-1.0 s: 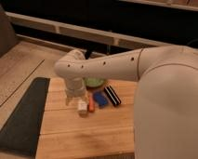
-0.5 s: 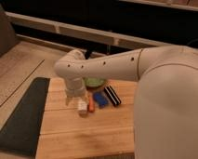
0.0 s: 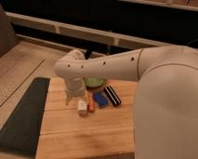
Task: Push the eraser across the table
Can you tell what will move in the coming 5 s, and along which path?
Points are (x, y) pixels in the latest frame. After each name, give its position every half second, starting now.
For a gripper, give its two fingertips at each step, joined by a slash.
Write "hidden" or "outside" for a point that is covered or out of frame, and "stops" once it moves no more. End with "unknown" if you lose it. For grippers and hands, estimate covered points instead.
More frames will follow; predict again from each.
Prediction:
robot's right gripper: (69, 105)/(88, 103) (69, 105)/(88, 103) (76, 104)/(81, 104) (82, 95)/(83, 94) (92, 77)/(93, 77) (106, 83)/(107, 82) (108, 86)/(110, 86) (105, 90)/(106, 90) (105, 92)/(107, 92) (105, 96)/(107, 96) (107, 100)/(108, 100)

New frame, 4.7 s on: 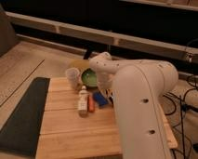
black eraser with white stripes: (112, 96) (113, 96) (114, 96) (114, 96) (115, 95) (115, 96) (116, 96) (118, 97) (120, 97) (126, 99) (130, 99)
robot's right gripper: (106, 97)/(107, 97) (107, 102)/(108, 101) (111, 101)/(113, 101) (121, 100)/(122, 100) (123, 99)/(124, 98) (106, 93)/(107, 93) (102, 93)/(103, 92) (104, 95)/(105, 94) (105, 96)/(105, 96) (110, 99)/(111, 99) (121, 95)/(122, 95)

